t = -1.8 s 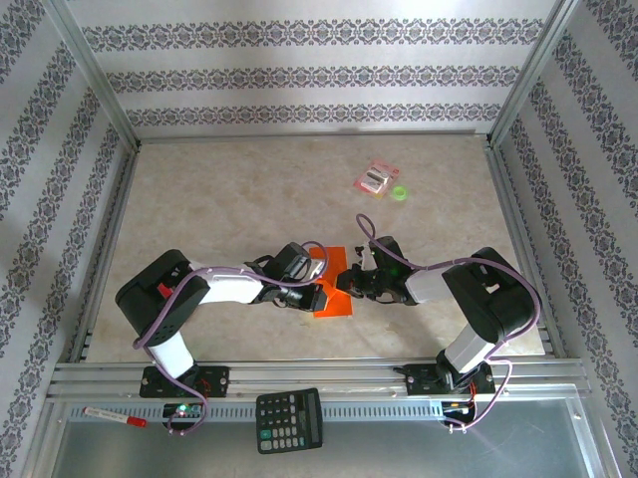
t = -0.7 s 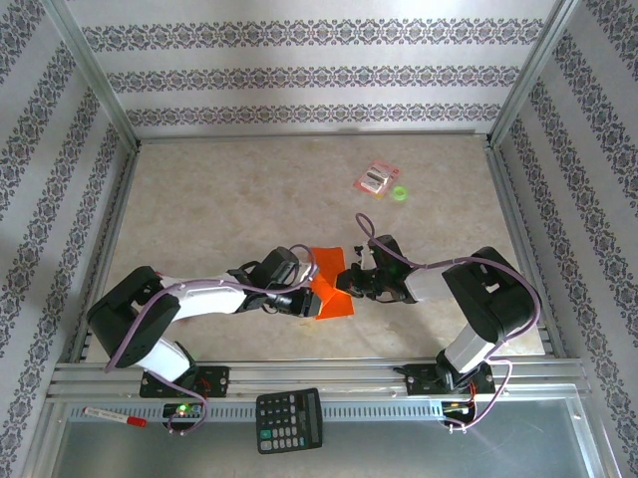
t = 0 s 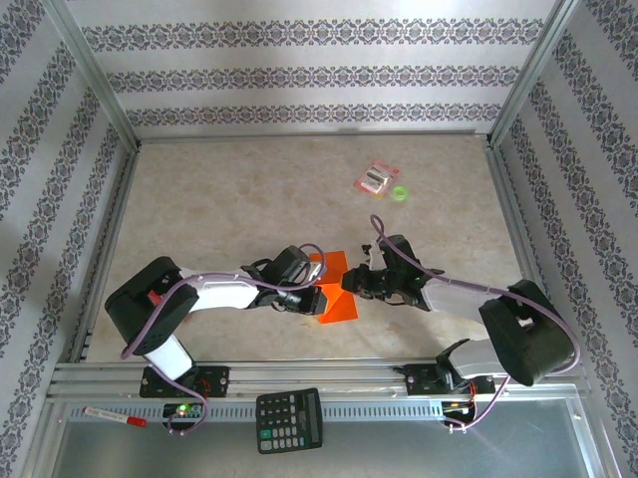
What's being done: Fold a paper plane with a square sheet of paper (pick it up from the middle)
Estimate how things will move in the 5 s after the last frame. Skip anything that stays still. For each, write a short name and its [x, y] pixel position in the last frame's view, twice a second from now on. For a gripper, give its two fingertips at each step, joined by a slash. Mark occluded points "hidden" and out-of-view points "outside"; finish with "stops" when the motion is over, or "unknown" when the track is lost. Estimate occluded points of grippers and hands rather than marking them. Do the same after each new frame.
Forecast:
robot's right gripper: [340, 285]/[342, 286] [347, 303]/[347, 303] [349, 295]/[351, 296] [340, 286]/[340, 286] [335, 286]/[335, 286] [335, 285]/[335, 285] [335, 286]/[335, 286] [335, 286]/[335, 286] [335, 286]/[335, 286] [334, 281]/[335, 281] [330, 301]/[330, 301]

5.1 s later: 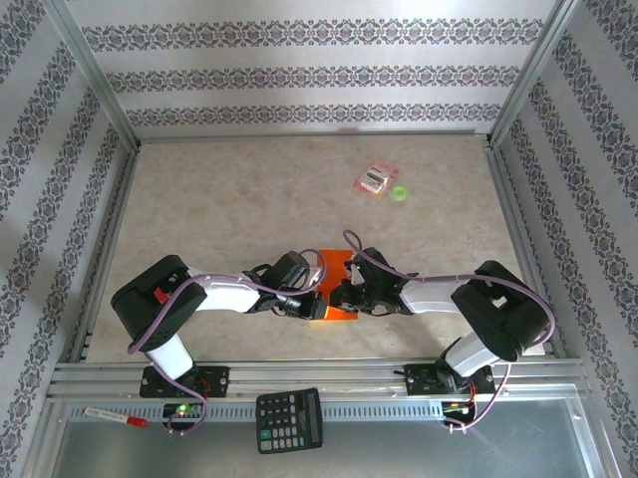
robot's left gripper: [326, 315]/[326, 315] [326, 315]/[326, 315] [326, 315]/[326, 315] [326, 315]/[326, 315] [326, 315]/[326, 315] [325, 315]/[325, 315] [322, 316]/[322, 316] [322, 317]/[322, 317] [312, 324]/[312, 324] [321, 301]/[321, 301] [323, 292]/[323, 292]
robot's right gripper: [329, 304]/[329, 304] [333, 296]/[333, 296] [340, 288]/[340, 288] [346, 282]/[346, 282] [351, 274]/[351, 274] [338, 291]/[338, 291] [337, 291]/[337, 291] [339, 292]/[339, 292] [339, 292]/[339, 292] [346, 291]/[350, 292] [357, 308]/[366, 310]

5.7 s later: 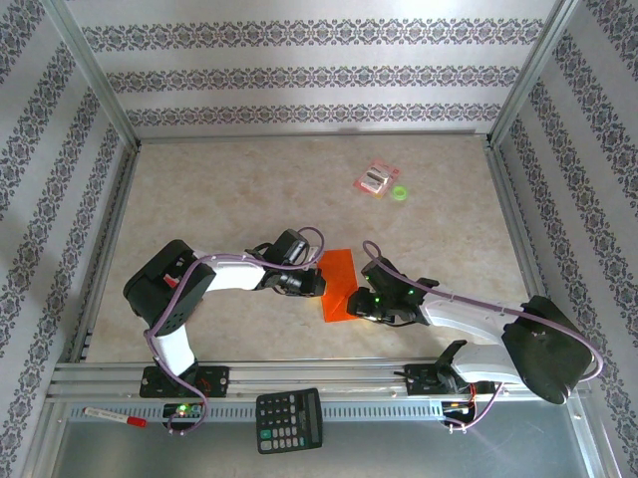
robot's left gripper: [324, 292]/[324, 292] [324, 292]/[324, 292] [324, 292]/[324, 292] [324, 292]/[324, 292] [324, 292]/[324, 292] [324, 292]/[324, 292] [324, 293]/[325, 293] [325, 292]/[325, 292] [325, 293]/[325, 293] [325, 293]/[326, 293] [303, 245]/[314, 243]
robot's right gripper: [350, 309]/[360, 312] [352, 308]/[362, 311] [354, 311]/[365, 314] [355, 312]/[364, 314] [355, 312]/[363, 314] [355, 312]/[363, 314] [354, 311]/[362, 313] [341, 304]/[348, 306] [342, 301]/[350, 304] [355, 301]/[355, 301] [369, 267]/[369, 267]

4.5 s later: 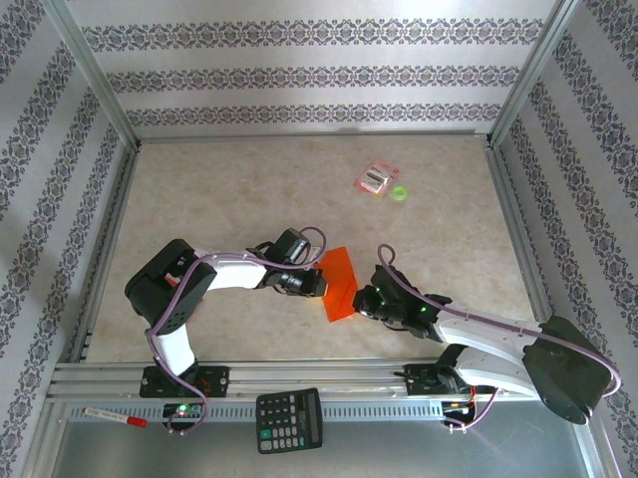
orange sheet of paper: [338, 284] [337, 288] [334, 292] [321, 294] [321, 293] [323, 289] stops
robot's left gripper: [325, 293]/[326, 293] [304, 246]/[315, 244] [274, 251]/[284, 247] [301, 263]/[305, 261] [316, 270]/[320, 269] stops
robot's right gripper: [355, 301]/[355, 301] [369, 267]/[369, 267] [326, 311]/[326, 311] [312, 314]/[312, 314] [315, 313]/[317, 312] [317, 310]/[322, 308] [323, 304]/[323, 304] [328, 299]/[328, 299] [331, 296]/[331, 296] stops

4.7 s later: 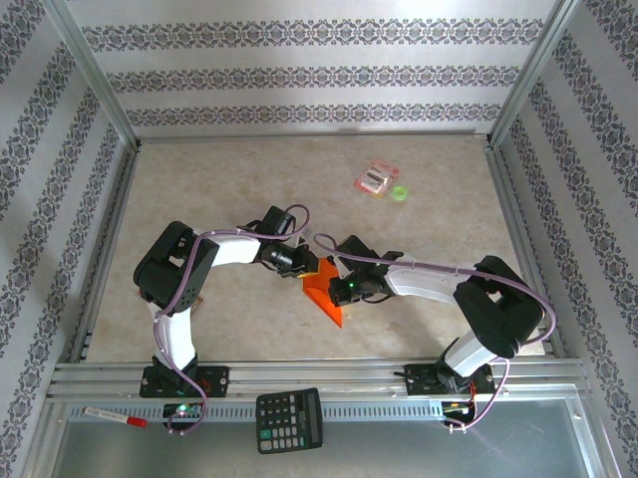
orange sheet of paper: [323, 288] [323, 288] [323, 288] [323, 287] [323, 287] [323, 286] [323, 282] [324, 275] stops
robot's left gripper: [316, 273]/[319, 272] [316, 273]/[319, 272] [316, 273]/[319, 272] [316, 273]/[319, 272] [316, 273]/[319, 272] [314, 273]/[319, 271] [310, 253]/[319, 251] [295, 268]/[300, 266] [319, 297]/[319, 297] [333, 302]/[333, 302] [334, 304]/[334, 304]
robot's right gripper: [333, 297]/[333, 297] [334, 297]/[334, 297] [334, 297]/[334, 297] [333, 296]/[333, 296] [333, 297]/[333, 297] [333, 297]/[333, 297] [333, 297]/[333, 297] [332, 285]/[332, 285] stops

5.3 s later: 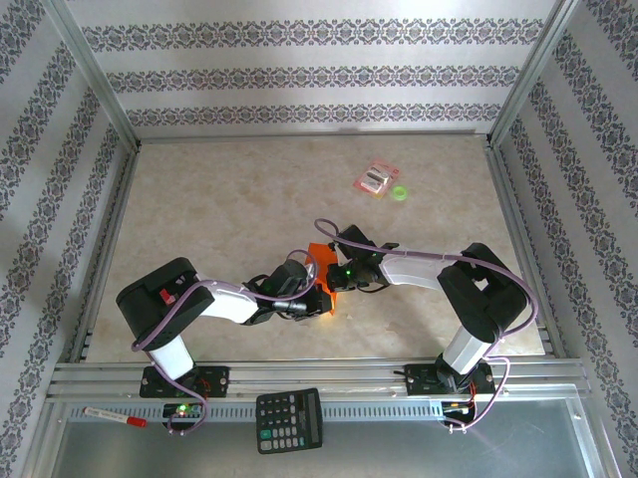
robot's left gripper: [333, 307]/[333, 306] [333, 308]/[333, 308] [334, 313]/[334, 313] [325, 298]/[326, 298] [326, 294]/[326, 294] [325, 297]/[326, 297] [329, 299]/[329, 299] [326, 303]/[326, 303] [323, 291]/[323, 290] [323, 291]/[323, 291] [316, 279]/[318, 278]

